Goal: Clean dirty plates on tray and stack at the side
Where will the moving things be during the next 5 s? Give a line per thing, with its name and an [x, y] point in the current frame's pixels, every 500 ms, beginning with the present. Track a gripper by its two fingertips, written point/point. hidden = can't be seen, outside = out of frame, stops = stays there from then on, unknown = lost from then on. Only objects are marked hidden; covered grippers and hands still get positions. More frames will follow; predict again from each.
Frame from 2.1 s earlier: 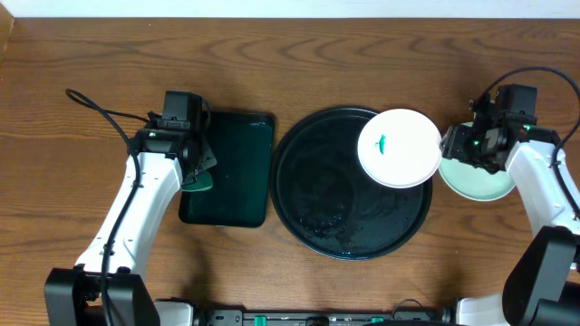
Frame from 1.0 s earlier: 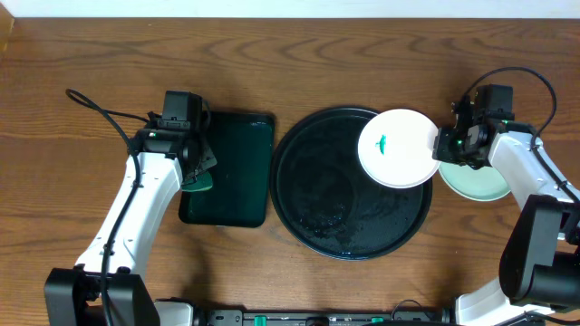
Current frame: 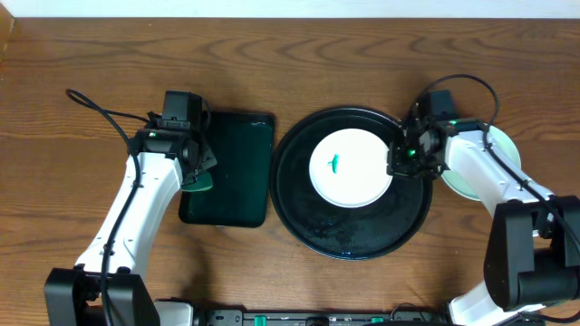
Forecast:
white plate: [351, 168] [334, 177] [331, 180] [331, 180] [328, 181] stops
green sponge: [197, 168] [197, 168] [202, 168] [221, 166] [228, 167] [229, 168] [229, 168] [229, 171] [230, 177] [231, 184] [231, 187]
robot's left gripper: [188, 163]/[190, 162] [188, 163]/[190, 162] [195, 160]/[197, 159] [224, 158]/[226, 158] [228, 161]/[230, 161] [229, 161]/[231, 161] [229, 161]/[231, 161] [229, 160]/[231, 160] [229, 170]/[231, 170] [230, 179]/[232, 179] [231, 182]/[233, 182]
robot's right gripper: [389, 170]/[389, 170] [372, 181]/[372, 181] [362, 185]/[372, 186] [356, 185]/[373, 187] [354, 184]/[372, 186] [364, 183]/[364, 183] stops

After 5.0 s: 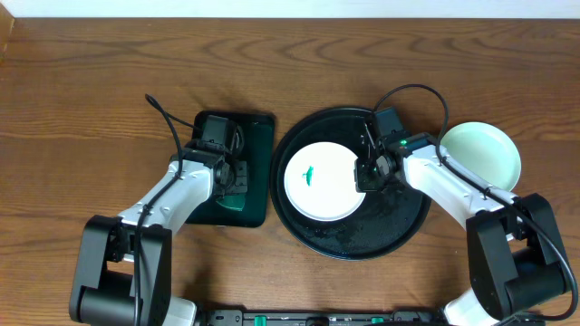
green sponge: [231, 187] [227, 175] [217, 135] [219, 141] [222, 148] [223, 150] [220, 141] [238, 143] [278, 155] [306, 171] [313, 173]
robot's left gripper: [231, 182]/[233, 182] [226, 166]/[228, 166] [215, 136]/[218, 136] [216, 140]/[218, 140] [219, 147]/[221, 146] [219, 148]/[222, 148] [219, 132]/[222, 132] [227, 137]/[230, 137] [278, 145]/[281, 145] [307, 166]/[310, 166] [309, 165]/[311, 165]

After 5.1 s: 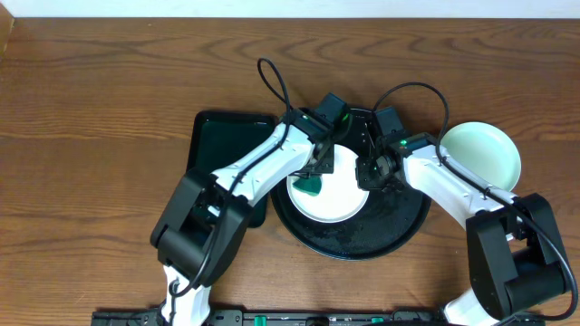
green sponge: [314, 173] [314, 173] [313, 174] [313, 176] [312, 177] [327, 183] [335, 185] [316, 171] [314, 169] [314, 170] [333, 185]
robot's left gripper: [309, 166]/[311, 166] [309, 166]/[312, 166] [308, 168]/[310, 169] [308, 170]/[310, 171] [309, 173]/[311, 173] [326, 179]/[328, 178] [341, 173]/[343, 173] [312, 159]/[314, 159] [312, 165]/[314, 165] [315, 166]/[317, 166] [336, 181]/[338, 182]

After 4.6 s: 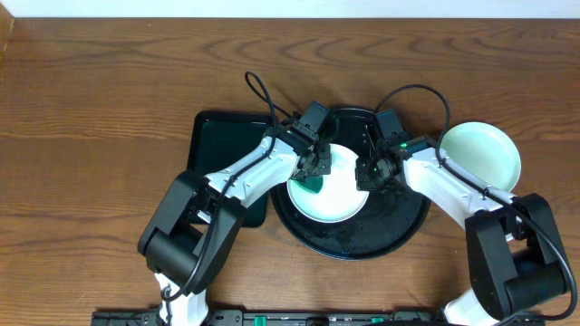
green sponge: [314, 170] [338, 189] [329, 188] [308, 167] [315, 173] [322, 179] [331, 173] [317, 179] [308, 182] [310, 175] [311, 168]
robot's left gripper: [315, 167]/[317, 166] [340, 186]/[342, 186] [329, 183]/[331, 183] [308, 160]/[310, 159] [310, 178]/[312, 177] [323, 177]/[325, 177] [342, 173]/[344, 173] [311, 171]/[313, 171] [308, 186]/[310, 186] [348, 195]/[350, 195] [314, 166]/[316, 166]

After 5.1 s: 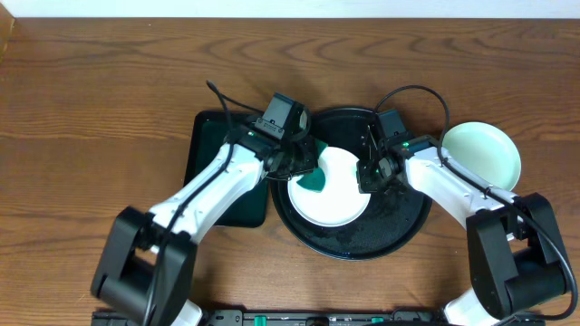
green sponge: [312, 167] [311, 172] [310, 177] [324, 178] [333, 179] [316, 185] [324, 188] [334, 191] [311, 182] [250, 169] [225, 176]
robot's left gripper: [313, 161]/[315, 161] [311, 167]/[313, 167] [307, 173]/[309, 173] [330, 183]/[332, 183] [332, 164]/[334, 165] [310, 179]/[312, 179] [328, 184]/[330, 184] [347, 193]/[349, 193] [319, 176]/[321, 176] [230, 157]/[232, 157] [222, 176]/[225, 176]

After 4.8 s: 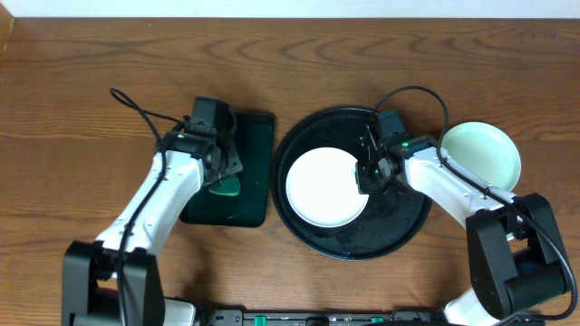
green sponge: [225, 173] [224, 180] [224, 185] stops
robot's left gripper: [221, 168]/[224, 167] [223, 177]/[225, 176] [217, 185]/[231, 181] [192, 145]/[219, 133] [120, 156]/[149, 132] stops

